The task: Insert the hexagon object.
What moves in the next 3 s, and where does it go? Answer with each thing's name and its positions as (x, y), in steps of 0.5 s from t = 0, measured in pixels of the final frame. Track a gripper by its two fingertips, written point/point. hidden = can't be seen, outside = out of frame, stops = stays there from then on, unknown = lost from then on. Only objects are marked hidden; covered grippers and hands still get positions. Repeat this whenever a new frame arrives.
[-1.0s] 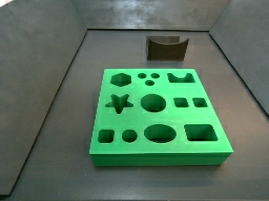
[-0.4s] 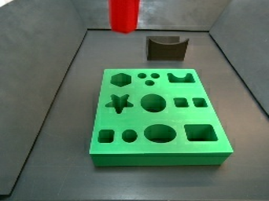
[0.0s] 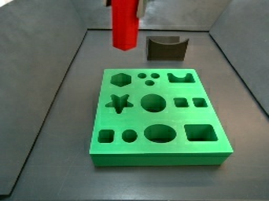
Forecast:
red hexagonal peg: (125, 21) (126, 34) (121, 56) (117, 58) (120, 59) (123, 62) (122, 76)
robot gripper: (108, 6)/(140, 17) (112, 24)/(137, 37) (109, 45)/(126, 60) (106, 48)/(122, 63) (108, 50)/(127, 63) (111, 54)/(132, 65) (109, 73)/(133, 81)

